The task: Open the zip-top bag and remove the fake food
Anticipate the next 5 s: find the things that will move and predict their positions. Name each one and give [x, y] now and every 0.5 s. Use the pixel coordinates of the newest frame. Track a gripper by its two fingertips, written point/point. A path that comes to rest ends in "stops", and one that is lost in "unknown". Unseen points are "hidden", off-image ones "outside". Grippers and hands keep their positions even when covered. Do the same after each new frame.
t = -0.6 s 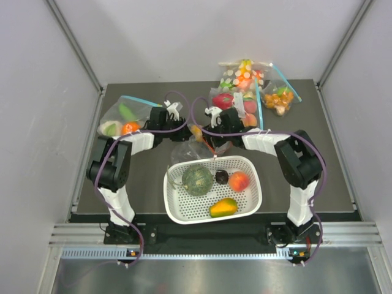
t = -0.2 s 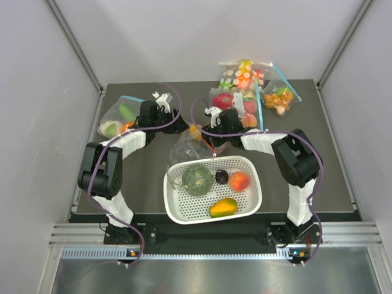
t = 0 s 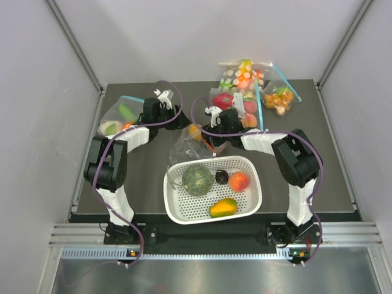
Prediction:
clear zip-top bag with orange zipper: [194, 144] [194, 143] [194, 143] [196, 141] [197, 141] [198, 142] [195, 141] [190, 136] [187, 131] [184, 127] [183, 128]
yellow-orange fake fruit: [195, 132] [197, 130] [198, 128] [198, 127] [198, 126] [197, 127] [204, 133] [216, 135] [222, 146] [221, 168] [221, 189]
robot's left gripper: [181, 123]/[191, 122] [186, 123]/[191, 122] [191, 127]/[193, 126] [193, 129]/[195, 128] [196, 131]/[198, 131] [197, 133]/[198, 133] [188, 130]/[189, 130] [181, 126]/[182, 125] [171, 117]/[172, 117] [168, 115]/[169, 115] [163, 117]/[170, 114]
robot's right gripper: [201, 145]/[211, 139] [198, 143]/[209, 137] [197, 142]/[208, 136] [197, 139]/[210, 131] [196, 135]/[211, 128] [198, 134]/[206, 131] [209, 144]/[217, 141] [219, 144]/[228, 140] [228, 144]/[237, 140] [226, 180]/[232, 172] [225, 199]/[237, 184]

